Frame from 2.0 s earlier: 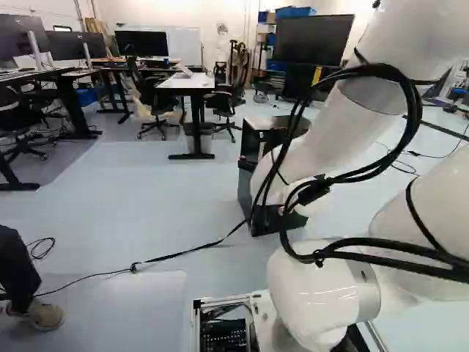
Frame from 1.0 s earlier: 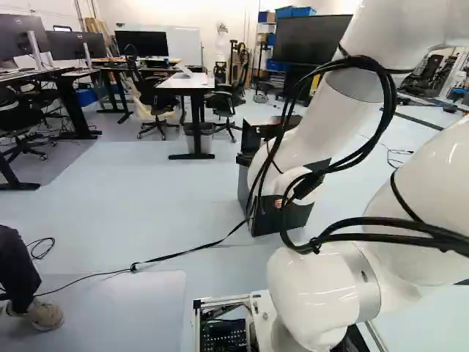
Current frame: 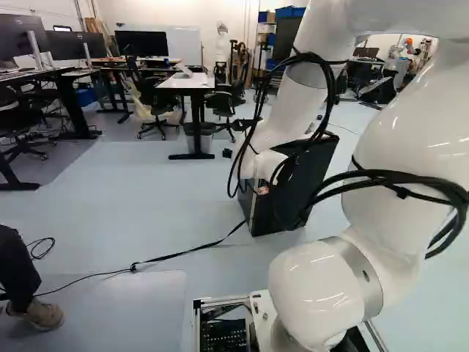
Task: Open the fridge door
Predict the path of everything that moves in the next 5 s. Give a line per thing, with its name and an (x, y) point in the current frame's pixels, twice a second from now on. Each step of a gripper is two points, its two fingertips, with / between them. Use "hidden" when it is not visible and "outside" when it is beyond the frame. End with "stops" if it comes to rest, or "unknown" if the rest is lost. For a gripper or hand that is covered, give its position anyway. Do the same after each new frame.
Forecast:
robot gripper: (256, 153)/(277, 161) (256, 152)/(273, 163) (259, 152)/(273, 165) (265, 152)/(276, 166) (271, 153)/(280, 166) (276, 152)/(283, 166) (277, 151)/(282, 165) stops

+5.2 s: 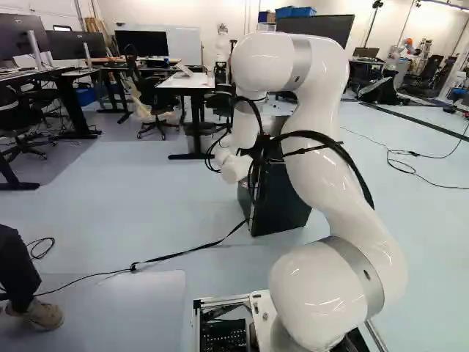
black mini fridge door: (290, 185) (290, 185) (292, 188) (300, 195) (309, 202) (315, 203) (320, 205) (325, 207) (329, 207) (336, 208) (346, 207)
black strap with cord: (176, 255) (176, 255) (177, 254) (179, 253) (180, 253) (183, 259) (187, 266) (189, 271) (189, 271) (193, 273) (199, 280)
robot gripper: (278, 149)/(284, 163) (282, 150)/(287, 164) (287, 153)/(292, 168) (300, 167)/(305, 185) (315, 184)/(321, 206) (324, 188)/(327, 210) (332, 192)/(333, 214) (341, 195)/(339, 217) (350, 196)/(348, 217) (364, 197)/(361, 217) (383, 196)/(379, 217)

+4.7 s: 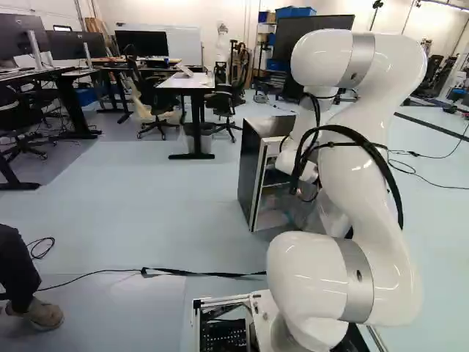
black mini fridge door: (339, 208) (350, 207) (356, 205) (358, 204) stops
black strap with cord: (195, 274) (202, 284) (208, 289) (213, 292) (218, 295) stops
robot gripper: (371, 197)/(368, 217) (391, 196)/(387, 216) (403, 195)/(400, 215) (407, 195)/(405, 215) (409, 195)/(407, 216) (402, 193)/(400, 213) (388, 189)/(388, 210) (375, 186)/(377, 206) (372, 183)/(376, 204) (362, 177)/(370, 196) (344, 168)/(358, 184)

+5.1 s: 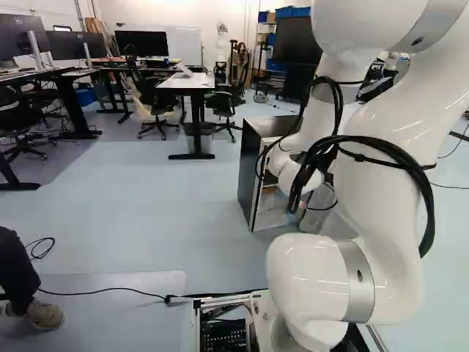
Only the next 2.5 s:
robot gripper: (340, 166)/(355, 182) (315, 160)/(337, 172) (290, 158)/(316, 164) (274, 157)/(302, 160) (268, 157)/(297, 159) (266, 157)/(295, 158)

